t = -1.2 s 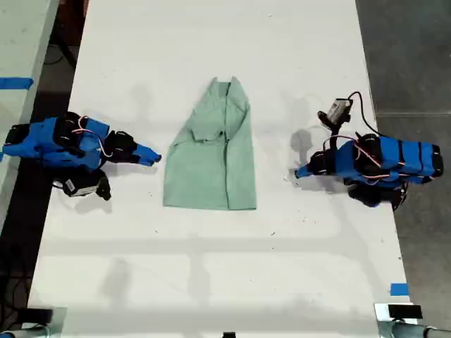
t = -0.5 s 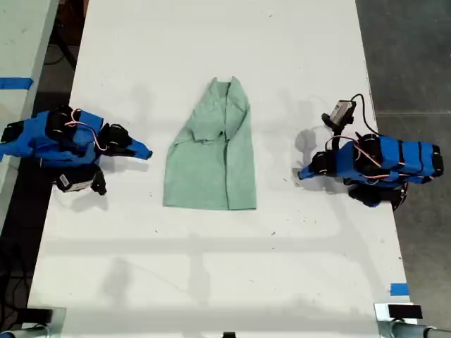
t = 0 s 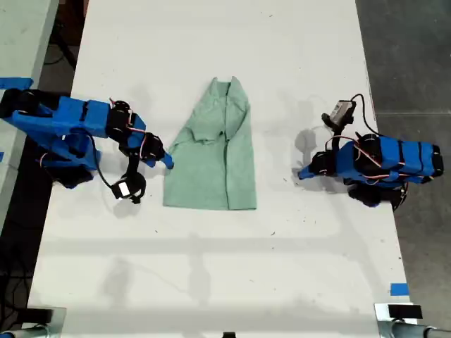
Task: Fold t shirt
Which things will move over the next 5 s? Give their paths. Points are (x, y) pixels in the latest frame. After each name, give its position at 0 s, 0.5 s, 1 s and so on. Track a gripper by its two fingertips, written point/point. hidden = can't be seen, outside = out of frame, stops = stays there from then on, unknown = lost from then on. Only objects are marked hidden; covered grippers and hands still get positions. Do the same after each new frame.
robot's left gripper: (157, 165)/(166, 166) (164, 172)/(174, 173) (163, 173)/(163, 173) (186, 165)/(187, 165) (217, 181)/(226, 183) (196, 156)/(198, 156) (158, 155)/(158, 155) (155, 170)/(155, 170) stops

